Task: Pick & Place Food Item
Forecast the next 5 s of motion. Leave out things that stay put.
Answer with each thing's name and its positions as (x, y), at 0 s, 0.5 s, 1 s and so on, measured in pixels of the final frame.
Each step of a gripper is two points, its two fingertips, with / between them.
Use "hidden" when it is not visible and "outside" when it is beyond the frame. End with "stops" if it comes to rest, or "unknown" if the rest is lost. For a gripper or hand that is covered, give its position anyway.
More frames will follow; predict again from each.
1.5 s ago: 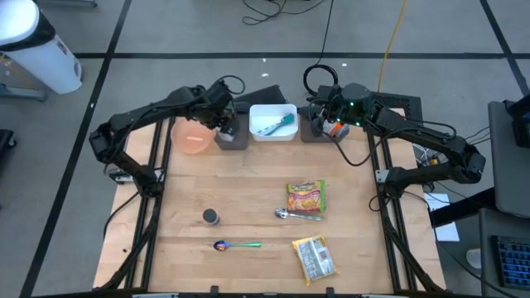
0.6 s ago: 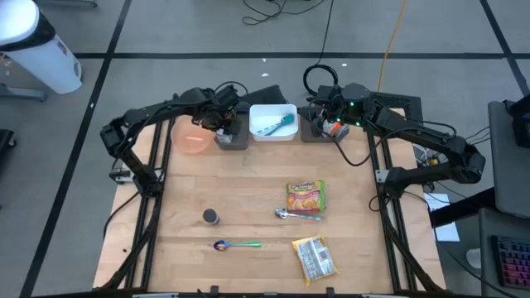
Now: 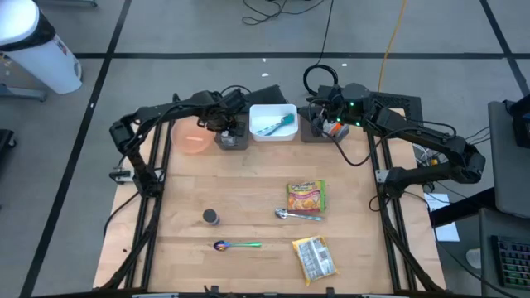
robot's left gripper: (222, 132)/(232, 134) (220, 132)/(230, 135) (219, 135)/(229, 138) (216, 136)/(232, 139) (217, 129)/(233, 131) (216, 133)/(225, 138) (220, 172)/(224, 183) (237, 150)/(242, 163) (271, 165)/(271, 176) (273, 171)/(273, 180) (255, 179)/(255, 187)
robot's right gripper: (298, 112)/(306, 100) (298, 112)/(306, 100) (298, 112)/(306, 100) (298, 112)/(306, 100) (298, 113)/(305, 102) (297, 119)/(304, 109) (292, 131)/(292, 125) (295, 134)/(293, 129) (295, 130)/(291, 123) (301, 171)/(308, 166) (316, 191)/(324, 188)

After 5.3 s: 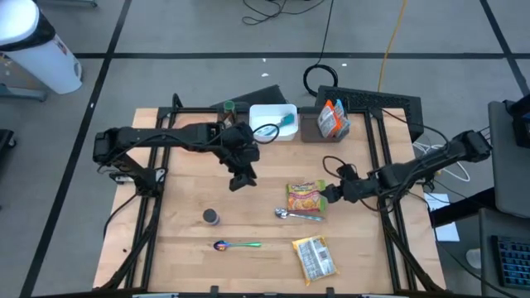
green and pink noodle packet: (306, 196) (305, 195) (305, 195) (303, 195) (300, 177) (303, 154) (305, 136) (317, 125) (316, 125) (323, 117) (321, 119)
robot's left gripper: (256, 179)/(255, 185) (258, 177)/(258, 185) (259, 174)/(259, 180) (261, 173)/(261, 180) (262, 173)/(262, 180) (262, 173)/(262, 179) (262, 175)/(262, 181) (262, 176)/(262, 182) (266, 174)/(266, 180) (266, 173)/(266, 179) (266, 170)/(266, 176)
robot's right gripper: (321, 193)/(329, 191) (315, 190)/(322, 190) (316, 190)/(319, 189) (317, 191)/(318, 191) (306, 172)/(306, 172) (303, 148)/(303, 148) (309, 130)/(309, 130) (319, 115)/(319, 115) (316, 117)/(316, 117) (322, 105)/(322, 105) (321, 110)/(321, 110)

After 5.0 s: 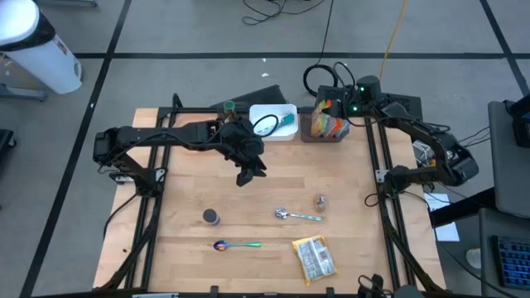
robot's left gripper: (266, 170)/(266, 176) (266, 170)/(266, 176) (266, 170)/(266, 176) (266, 170)/(266, 176) (266, 170)/(266, 176) (261, 162)/(261, 168) (253, 135)/(253, 141) (269, 131)/(269, 137) (276, 127)/(276, 126) (274, 122)/(275, 120) (271, 131)/(274, 131)
robot's right gripper: (321, 110)/(321, 110) (323, 110)/(323, 110) (325, 115)/(325, 115) (326, 113)/(326, 113) (324, 110)/(326, 110) (330, 99)/(332, 99) (305, 114)/(305, 112) (280, 144)/(280, 141) (293, 186)/(290, 183) (313, 199)/(311, 197) (308, 176)/(306, 174)

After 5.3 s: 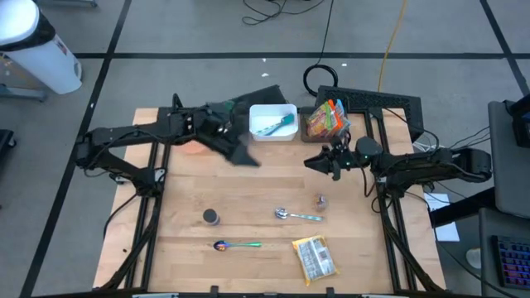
iridescent rainbow spoon: (235, 245) (235, 245) (235, 245) (235, 245) (235, 245) (235, 245) (235, 245) (235, 245) (235, 246) (238, 243) (251, 227)
robot's left gripper: (260, 162)/(262, 163) (228, 194)/(229, 200) (222, 222)/(225, 227) (237, 252)/(240, 258) (238, 244)/(238, 252) (236, 241)/(236, 249) (235, 245)/(235, 253) (236, 242)/(236, 250) (233, 241)/(233, 249) (238, 247)/(238, 247) (255, 225)/(255, 226)
robot's right gripper: (304, 164)/(303, 162) (312, 149)/(310, 149) (297, 175)/(292, 169) (300, 197)/(295, 188) (299, 197)/(296, 189) (298, 193)/(296, 186) (298, 191)/(297, 185) (298, 191)/(297, 185) (298, 191)/(297, 185) (298, 191)/(297, 185) (307, 192)/(301, 184)

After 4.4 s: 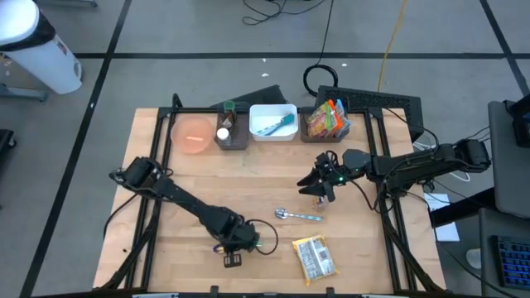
iridescent rainbow spoon: (235, 247) (249, 230) (262, 214) (270, 204) (271, 202) (269, 199) (268, 190) (268, 170) (268, 147) (264, 124) (271, 112)
robot's left gripper: (233, 246)/(234, 247) (255, 227)/(255, 228) (261, 217)/(261, 218) (269, 207)/(269, 207) (269, 206)/(269, 206) (271, 205)/(271, 205) (276, 191)/(276, 191) (259, 135)/(257, 138) (228, 128)/(230, 134) (262, 150)/(265, 158) (269, 133)/(274, 138)
robot's right gripper: (298, 191)/(297, 185) (304, 193)/(300, 186) (302, 198)/(298, 184) (294, 200)/(290, 186) (291, 195)/(289, 187) (290, 192)/(290, 192) (290, 188)/(290, 188) (296, 175)/(296, 175) (295, 148)/(295, 148) (286, 133)/(286, 133) (289, 121)/(289, 121)

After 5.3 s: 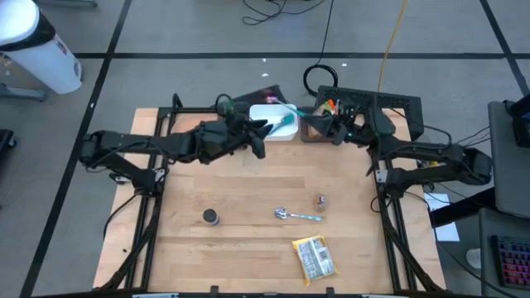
iridescent rainbow spoon: (284, 105) (285, 113) (285, 113) (285, 114) (285, 114) (286, 112) (286, 111) (289, 111) (292, 111) (297, 110) (292, 116)
robot's left gripper: (268, 122)/(273, 126) (271, 111)/(276, 115) (270, 108)/(274, 112) (269, 106)/(274, 109) (274, 108)/(279, 111) (272, 105)/(275, 107) (273, 104)/(273, 105) (276, 103)/(278, 105) (278, 105)/(282, 110) (277, 112)/(282, 116) (281, 112)/(285, 118)
robot's right gripper: (303, 116)/(303, 116) (306, 127)/(306, 127) (305, 128)/(305, 128) (304, 132)/(304, 132) (303, 133)/(303, 133) (303, 133)/(303, 133) (303, 135)/(303, 135) (303, 137)/(303, 137) (304, 134)/(304, 134) (307, 128)/(307, 128) (303, 134)/(303, 134)

